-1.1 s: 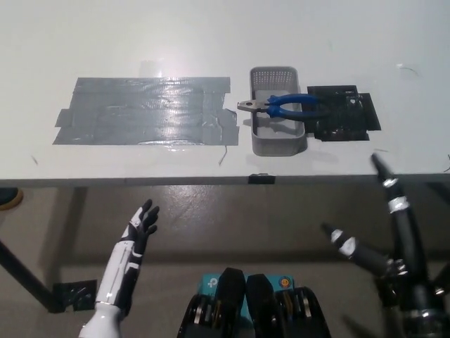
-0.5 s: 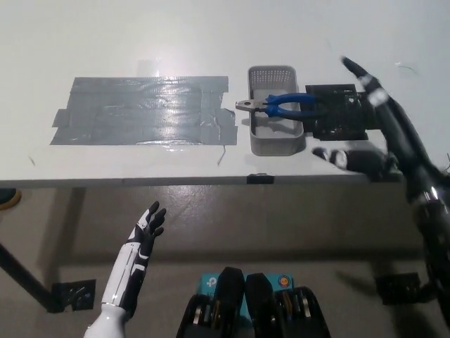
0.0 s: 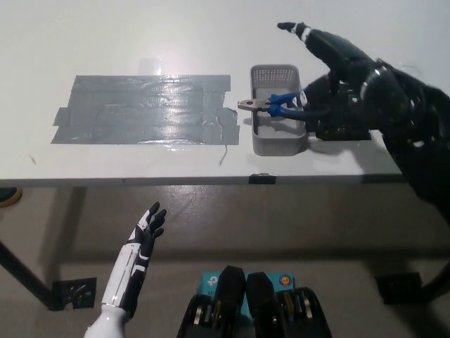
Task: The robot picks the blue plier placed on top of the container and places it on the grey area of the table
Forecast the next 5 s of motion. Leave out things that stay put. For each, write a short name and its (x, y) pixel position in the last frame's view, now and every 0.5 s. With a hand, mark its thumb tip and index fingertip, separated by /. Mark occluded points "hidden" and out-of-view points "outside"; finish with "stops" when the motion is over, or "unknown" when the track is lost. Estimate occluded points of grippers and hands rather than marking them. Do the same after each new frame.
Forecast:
blue-handled pliers: (283, 106) (283, 106) (283, 106) (283, 106) (283, 106) (283, 105) (284, 100) (289, 79) (277, 37) (227, 37) (186, 81)
left robot hand: (149, 212)/(157, 203) (149, 212)/(157, 202) (150, 210)/(158, 200) (153, 206)/(161, 197) (154, 201)/(163, 192) (155, 195)/(164, 185) (155, 191)/(164, 181) (154, 192)/(163, 182) (154, 192)/(163, 182) (155, 191)/(164, 181) (159, 191)/(169, 182)
right robot hand: (283, 105)/(278, 25) (280, 123)/(262, 55) (271, 118)/(251, 52) (290, 129)/(270, 68) (289, 134)/(274, 82) (283, 131)/(274, 86) (281, 123)/(278, 83) (283, 99)/(280, 59) (270, 58)/(269, 12) (220, 59)/(220, 16) (176, 99)/(172, 49)

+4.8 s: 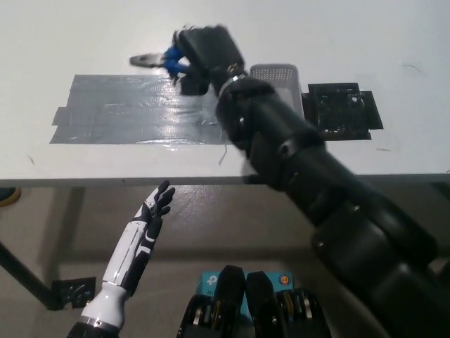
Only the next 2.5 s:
blue-handled pliers: (183, 62) (192, 109) (198, 106) stops
left robot hand: (157, 190)/(167, 181) (162, 193)/(172, 184) (164, 191)/(174, 182) (162, 161)/(174, 149) (162, 170)/(174, 160) (158, 198)/(168, 189)
right robot hand: (175, 83)/(176, 37) (176, 122)/(166, 66) (202, 96)/(195, 26) outside (300, 120)/(318, 26) (306, 204)/(338, 111)

